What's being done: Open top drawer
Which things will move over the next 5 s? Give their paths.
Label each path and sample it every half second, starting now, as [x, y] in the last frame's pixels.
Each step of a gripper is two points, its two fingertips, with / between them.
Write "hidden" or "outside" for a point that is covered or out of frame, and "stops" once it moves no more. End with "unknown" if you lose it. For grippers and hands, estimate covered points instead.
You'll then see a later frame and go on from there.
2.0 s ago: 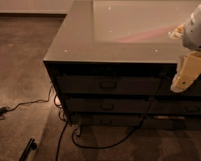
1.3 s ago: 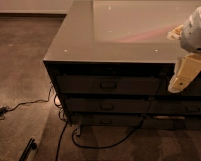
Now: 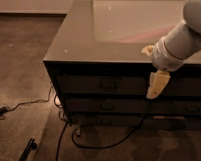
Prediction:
robot gripper: [142, 51]/[149, 97] [141, 55]/[148, 98] [139, 55]/[147, 98] [132, 61]/[142, 104] [128, 67]/[140, 108] [130, 67]/[141, 109] [126, 70]/[138, 112] [118, 72]/[131, 112] [114, 70]/[127, 108] [121, 67]/[131, 104] [127, 69]/[134, 104]

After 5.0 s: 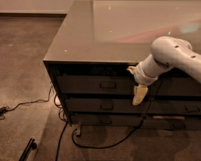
gray drawer with metal handle: [109, 84] [109, 84] [109, 84] [109, 84] [109, 84] [109, 84] [109, 84] [109, 86] [109, 88] stops
green snack bag: [104, 69] [104, 69] [104, 69] [104, 69] [104, 69] [104, 69] [104, 69] [105, 72] [105, 75] [105, 78] [105, 77]
robot gripper: [127, 69]/[134, 104] [125, 69]/[132, 104] [120, 71]/[128, 106] [118, 73]/[126, 107] [120, 73]/[124, 104] [119, 74]/[124, 105] [119, 75]/[124, 106] [119, 79]/[122, 100] [120, 83]/[121, 94] [120, 87]/[121, 98] [120, 87]/[121, 97]

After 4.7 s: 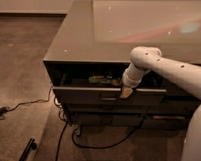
gray drawer with metal handle: [109, 89] [109, 90] [109, 90] [109, 92] [109, 94] stops
green snack bag: [105, 77] [105, 77] [105, 78] [105, 81] [105, 83] [105, 83] [105, 83] [105, 84] stops
robot gripper: [120, 86]/[121, 97] [120, 87]/[121, 98] [122, 86]/[125, 109] [125, 93]/[127, 109] [126, 97]/[128, 109] [126, 96]/[128, 109] [126, 96]/[128, 108] [126, 91]/[131, 116] [127, 89]/[134, 120] [128, 90]/[135, 124] [128, 96]/[135, 126]

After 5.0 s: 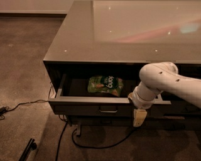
gray drawer with metal handle: [109, 95] [109, 99] [109, 101] [109, 101] [109, 97] [109, 97] [109, 99] [109, 105] [109, 109] [109, 111] [109, 111]
green snack bag: [105, 85] [105, 92] [105, 94] [105, 93] [105, 88] [105, 88] [105, 91] [105, 100] [106, 106] [106, 108] [106, 108]
robot gripper: [128, 96]/[135, 126] [132, 106]/[136, 123] [133, 109]/[136, 122] [134, 107]/[138, 125] [133, 99]/[140, 132] [133, 100]/[142, 135] [134, 105]/[140, 133] [136, 116]/[140, 133] [137, 124]/[142, 139] [138, 127]/[143, 142] [140, 127]/[147, 149]

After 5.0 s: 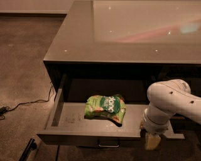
green snack bag: [106, 108] [106, 108] [106, 109] [106, 109] [106, 110] [106, 114] stops
robot gripper: [140, 127]/[147, 149] [143, 124]/[157, 158] [144, 125]/[158, 158] [144, 127]/[154, 153] [144, 130]/[149, 148] [145, 136]/[151, 152] [144, 132]/[155, 157] [143, 126]/[160, 160] [143, 121]/[162, 160] [144, 114]/[162, 159] [146, 107]/[162, 153]

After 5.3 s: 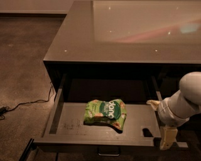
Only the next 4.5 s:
gray drawer with metal handle: [110, 115] [110, 115] [110, 115] [110, 115] [110, 115] [110, 115] [110, 115] [110, 117] [110, 120] [110, 123]
green snack bag: [106, 114] [106, 114] [106, 114] [106, 114] [106, 114] [106, 114] [106, 114] [106, 116] [106, 120] [106, 122]
robot gripper: [147, 103]/[162, 149] [148, 106]/[158, 139] [150, 109]/[153, 129] [149, 117]/[150, 122] [145, 117]/[146, 121] [142, 122]/[144, 125] [139, 126]/[141, 130] [139, 134]/[141, 138] [141, 139]/[143, 144] [142, 143]/[144, 147]

